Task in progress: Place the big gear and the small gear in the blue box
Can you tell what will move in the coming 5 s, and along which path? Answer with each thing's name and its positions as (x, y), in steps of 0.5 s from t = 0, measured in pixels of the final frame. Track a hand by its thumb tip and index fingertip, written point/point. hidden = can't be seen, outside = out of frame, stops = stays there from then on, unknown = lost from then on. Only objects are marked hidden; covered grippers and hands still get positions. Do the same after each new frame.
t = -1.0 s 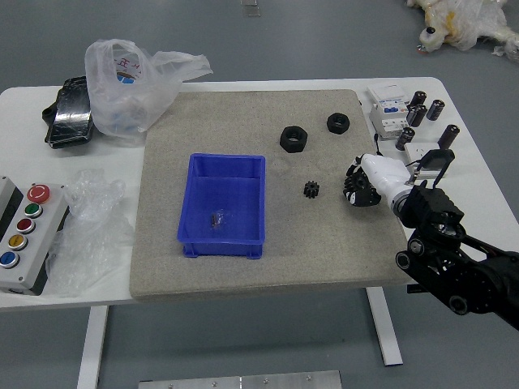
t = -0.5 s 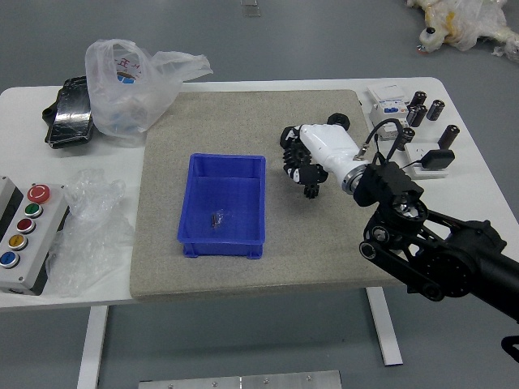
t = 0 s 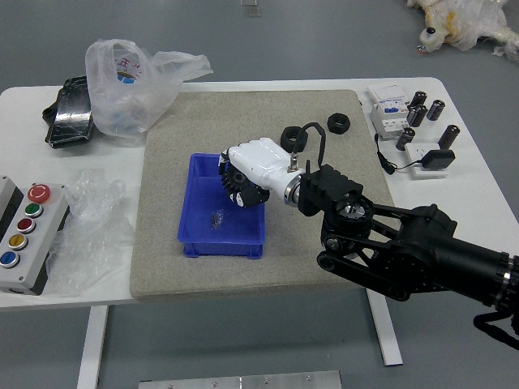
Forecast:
big black gear: (234, 177) (230, 184) (239, 183) stops
small black gear: hidden hidden (311, 190) (311, 190) (319, 190) (307, 194) (307, 203) (307, 203) (307, 203) (307, 205) (313, 188)
white five-fingered robot hand: (234, 198)/(222, 175) (229, 194)/(207, 138) (275, 198)/(271, 153) (293, 207)/(294, 172) (318, 201)/(314, 187) (289, 169)/(282, 159) (263, 165)/(257, 148) (324, 180)/(328, 135) (311, 210)/(315, 172) (307, 216)/(309, 191) (316, 198)/(311, 179)

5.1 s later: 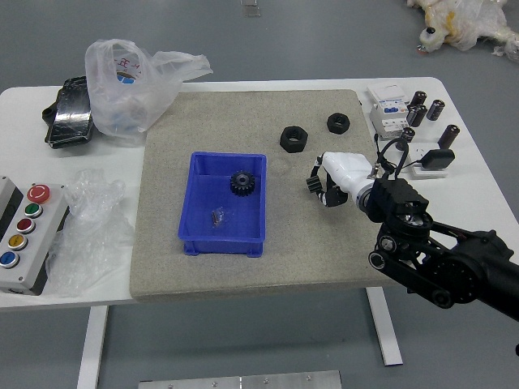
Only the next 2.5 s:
small black gear: (314, 184) (234, 156) (206, 197) (208, 222) stops
white five-fingered robot hand: (319, 193)/(312, 175) (243, 168)/(230, 147) (223, 178)/(212, 112) (282, 142)/(288, 89) (363, 131)/(362, 93) (408, 139)/(397, 103)

